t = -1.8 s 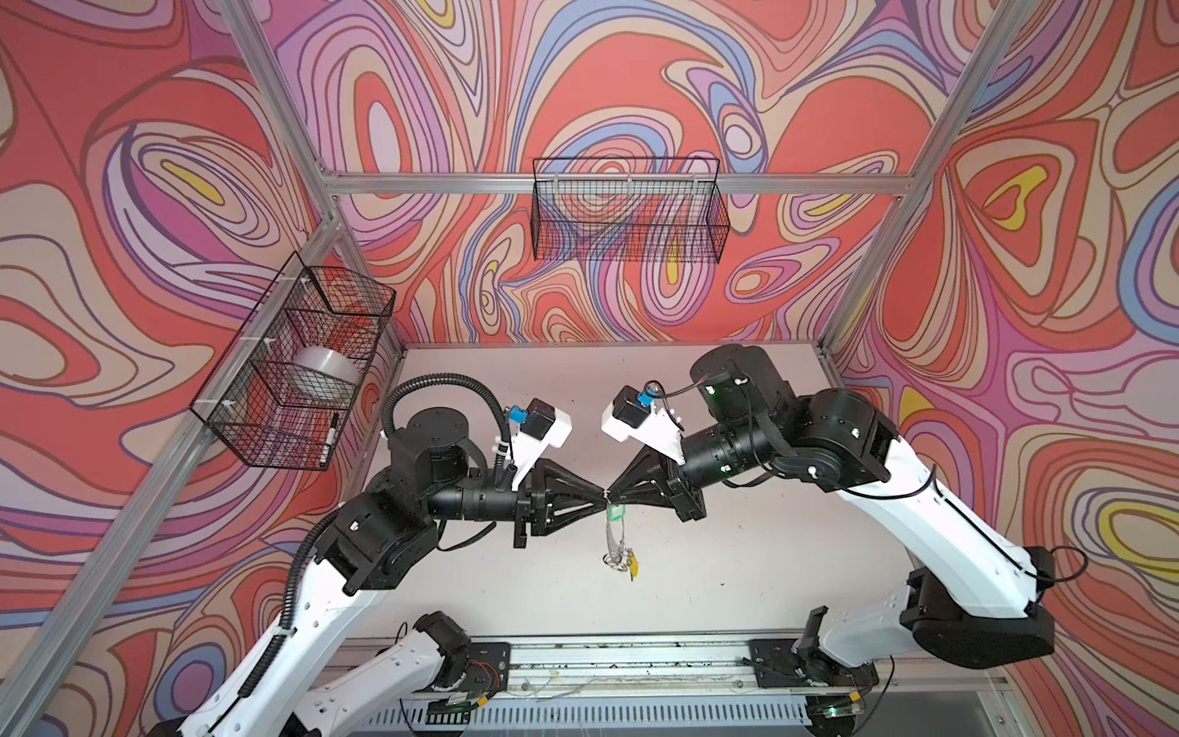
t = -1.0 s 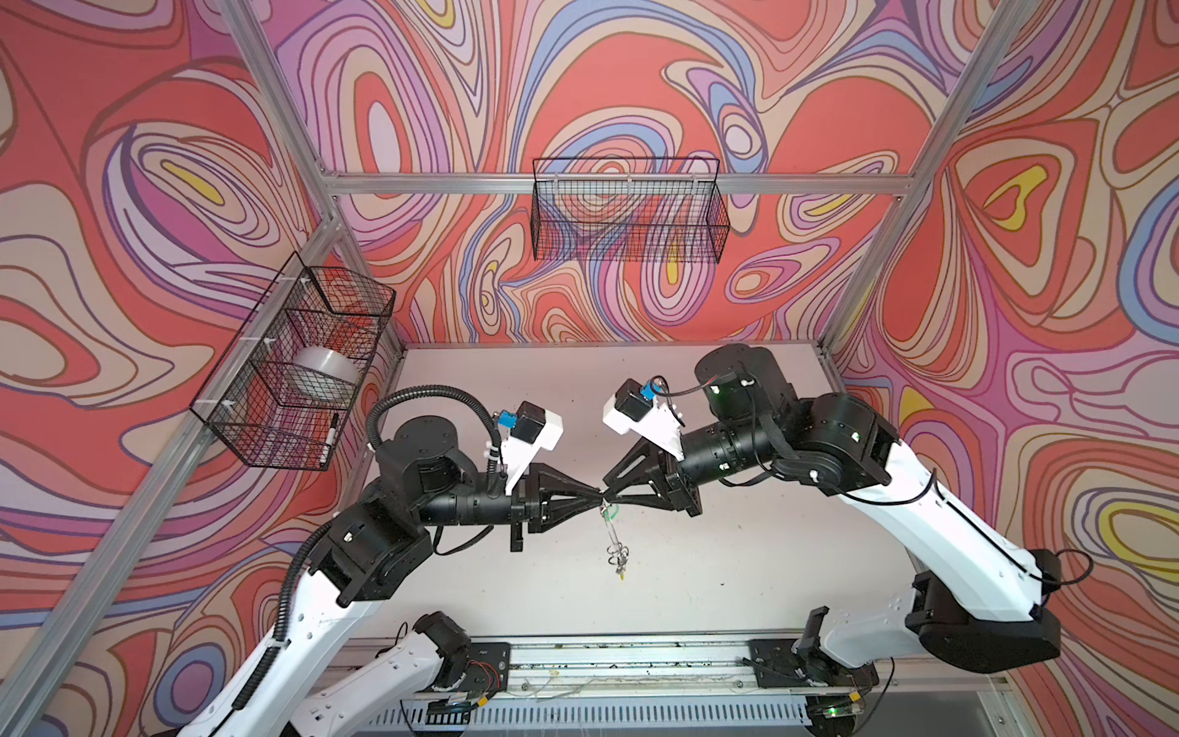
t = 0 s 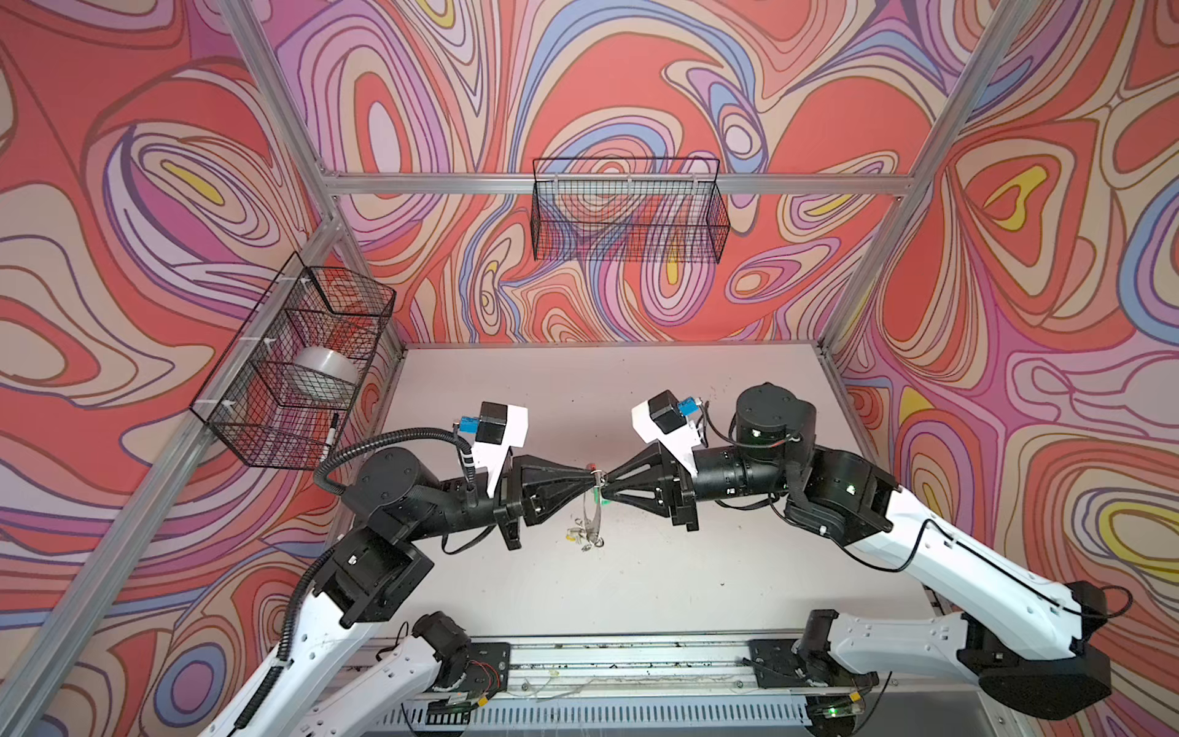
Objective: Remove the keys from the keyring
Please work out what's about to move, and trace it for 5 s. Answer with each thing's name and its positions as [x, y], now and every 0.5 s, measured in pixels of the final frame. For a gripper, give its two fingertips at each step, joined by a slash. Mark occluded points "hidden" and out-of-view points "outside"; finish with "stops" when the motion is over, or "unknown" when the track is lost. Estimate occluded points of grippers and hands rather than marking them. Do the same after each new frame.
large metal keyring with red grip: [591, 507] [584, 510] [589, 510] [590, 507] [585, 498] [588, 501] [592, 512] [604, 571] [619, 580] stops
key with green tag: [602, 499] [586, 496] [591, 490] [593, 488] [588, 493] [589, 496] [588, 499] [619, 588] [634, 582] stops
key with yellow tag: [577, 534] [582, 556] [595, 548] [591, 534] [558, 517] [560, 521] [585, 549] [567, 556] [593, 547] stops
robot's left gripper: [593, 476]/[594, 478] [594, 466]/[594, 467] [591, 462]/[592, 463] [588, 469]/[588, 470] [589, 470]/[589, 471] [588, 470]/[588, 472] [588, 473]/[588, 474] [583, 470]/[588, 491] [565, 472]/[576, 508] [565, 474]/[578, 511] [563, 481]/[577, 518]
robot's right gripper: [602, 492]/[602, 485] [592, 489]/[591, 488] [583, 484]/[583, 483] [602, 500]/[604, 475] [601, 479]/[602, 456] [596, 476]/[596, 470] [596, 474]/[596, 473] [601, 474]/[601, 474] [604, 491]/[612, 473] [631, 560]/[645, 553] [641, 576]/[655, 574]

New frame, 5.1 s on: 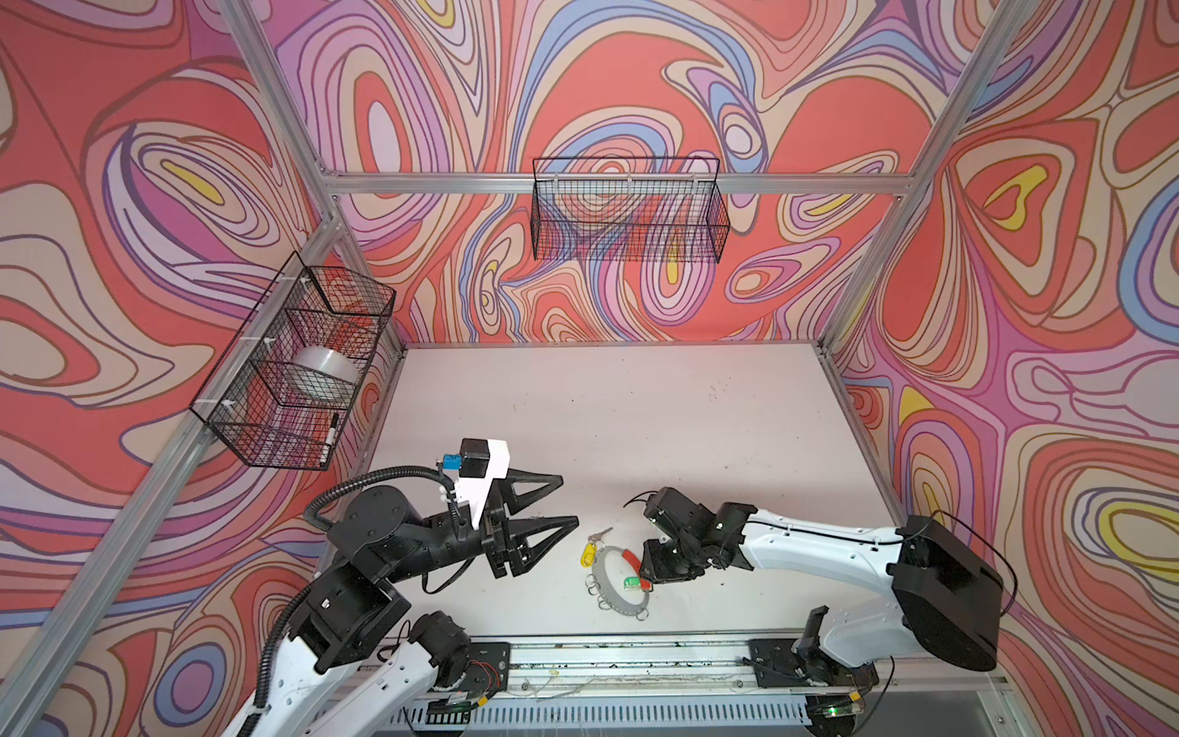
robot's right gripper: [641, 574]/[654, 573] [648, 574]/[656, 574] [659, 563]/[659, 563] [650, 553]/[660, 553] [645, 580]/[651, 580] [648, 582]/[649, 582] [672, 544]/[673, 544] [625, 539]/[643, 534] [617, 579]/[637, 567] [618, 569]/[630, 560] [616, 559]/[621, 556]

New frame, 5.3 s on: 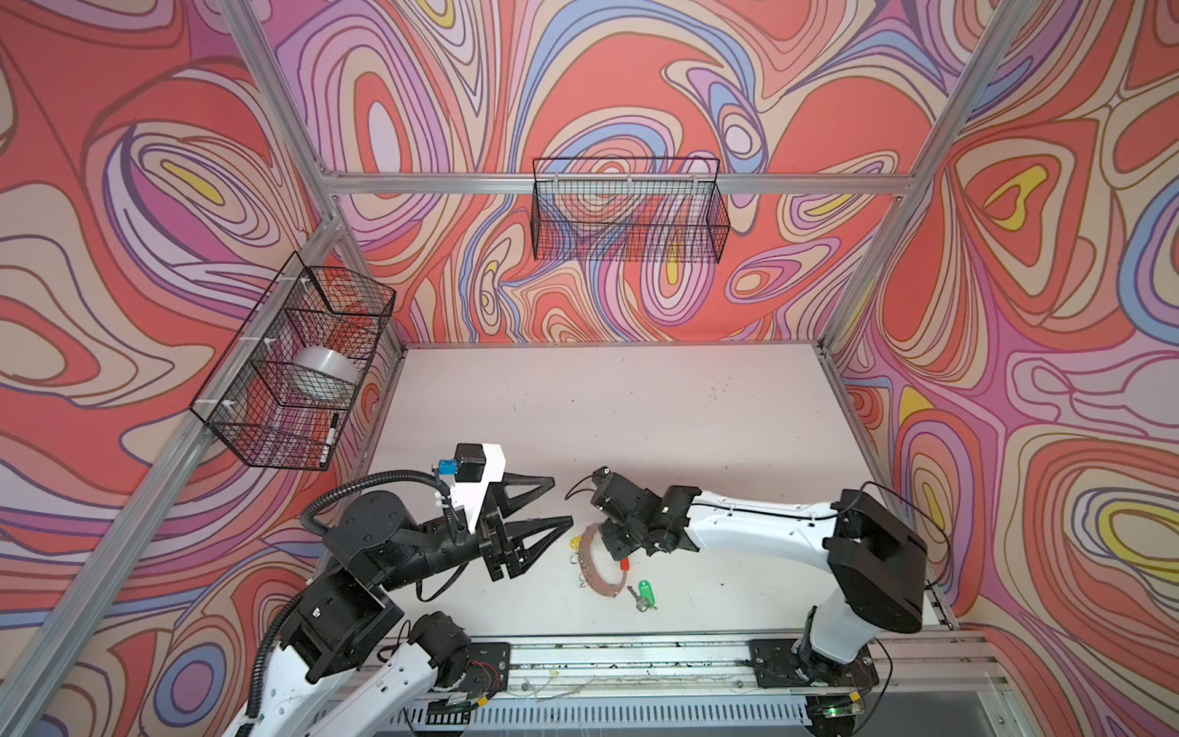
large metal keyring with red grip: [601, 562] [601, 563] [601, 564] [601, 564] [601, 564] [601, 564] [601, 564] [579, 548] [553, 529] [566, 523] [617, 507]
key with yellow tag: [577, 542] [578, 536] [578, 534] [578, 534] [578, 534] [578, 534] [578, 534] [577, 533] [575, 531] [589, 521] [612, 501]
robot's right gripper: [612, 533]/[616, 530] [612, 508]/[617, 505] [584, 536]/[590, 531] [579, 577]/[588, 566] [582, 552]/[593, 537] [591, 524]/[601, 510] [589, 536]/[598, 523] [592, 535]/[595, 529] [588, 531]/[588, 531] [599, 512]/[599, 511] [616, 488]/[616, 488]

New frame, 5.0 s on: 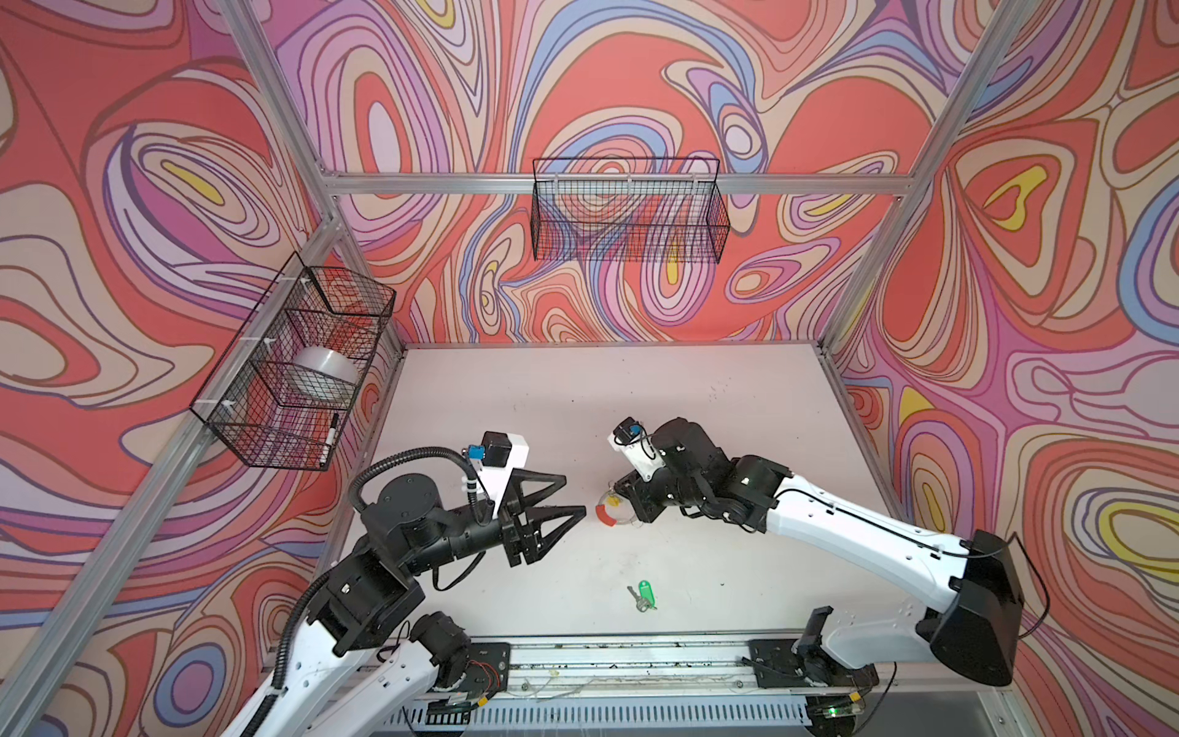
large metal keyring with red grip: [617, 507] [623, 510] [613, 540] [620, 544] [613, 544] [616, 541] [617, 539] [607, 522] [605, 512] [601, 506] [589, 496]
key with yellow tag: [612, 501] [632, 494] [625, 516] [628, 530] [624, 527] [621, 523] [620, 524] [612, 507] [605, 492] [601, 489] [592, 481]
robot's left gripper: [566, 481]/[583, 509] [590, 479]/[603, 499] [612, 497]/[618, 512] [616, 497]/[620, 509] [617, 498]/[620, 507] [617, 502]/[619, 508] [617, 505]/[618, 506] [605, 489]/[605, 490] [595, 468]/[595, 469] [590, 468]/[590, 469] [581, 455]/[581, 456]
robot's right gripper: [616, 488]/[616, 488] [633, 479]/[633, 479] [629, 500]/[629, 500] [628, 509]/[628, 509] [625, 503]/[625, 503] [623, 502]/[623, 502] [622, 503]/[622, 503] [615, 491]/[618, 470] [616, 473]/[618, 451] [613, 463]/[616, 442] [625, 456]/[630, 442]

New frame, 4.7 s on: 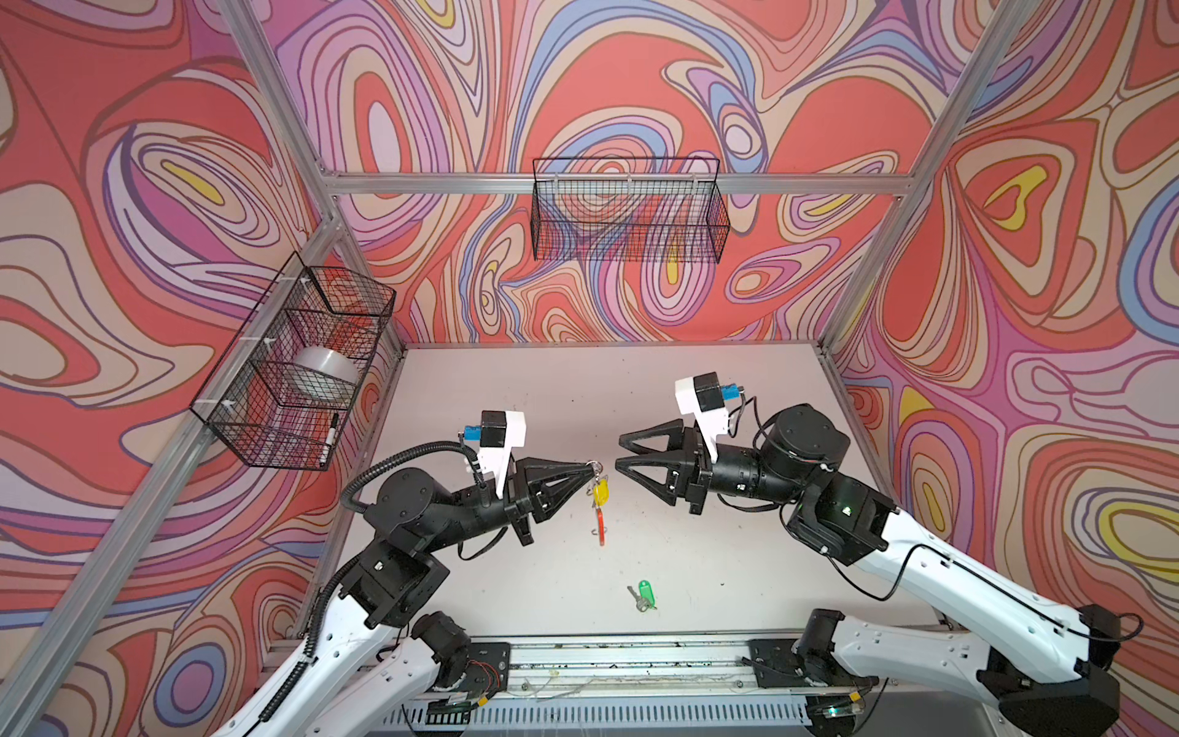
large metal keyring with red grip: [597, 505] [585, 489] [587, 498] [592, 511] [594, 517] [597, 520] [603, 522] [596, 524] stops
robot's left gripper: [590, 470]/[591, 471] [575, 454]/[576, 454] [570, 459]/[570, 459] [580, 478]/[581, 479] [591, 478]/[591, 479] [594, 481]/[595, 482] [595, 486]/[596, 487] [594, 485]/[594, 486] [590, 484]/[590, 485] [589, 486]/[589, 487] [590, 494]/[590, 495]
robot's right gripper: [616, 462]/[620, 442] [625, 454]/[631, 441] [614, 456]/[621, 443] [605, 473]/[613, 453] [605, 504]/[609, 479] [597, 518]/[599, 499] [596, 512]/[599, 492] [596, 503]/[597, 494] [599, 499]/[599, 498] [607, 496]/[607, 495] [606, 490]/[606, 489]

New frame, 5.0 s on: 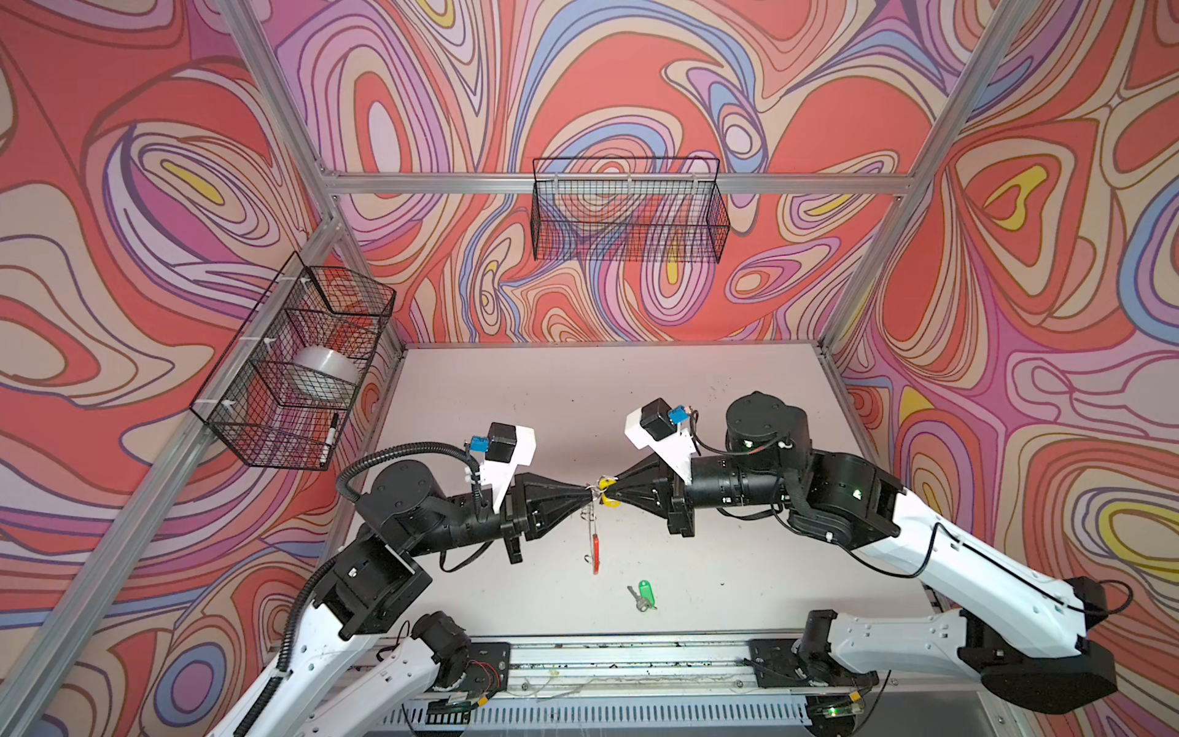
key with yellow tag: [608, 492] [604, 490] [601, 489] [601, 495] [596, 496] [591, 505] [594, 504] [592, 503] [604, 513] [615, 517] [624, 523]
robot's right gripper: [606, 490]/[606, 489] [604, 488]/[604, 487] [601, 487]/[601, 487] [600, 491]/[600, 491] [597, 497]/[597, 497] [604, 508]/[608, 482] [590, 493]/[593, 466] [587, 497]/[587, 488] [588, 491]/[588, 491] [600, 497]/[600, 497] [609, 509]/[609, 509]

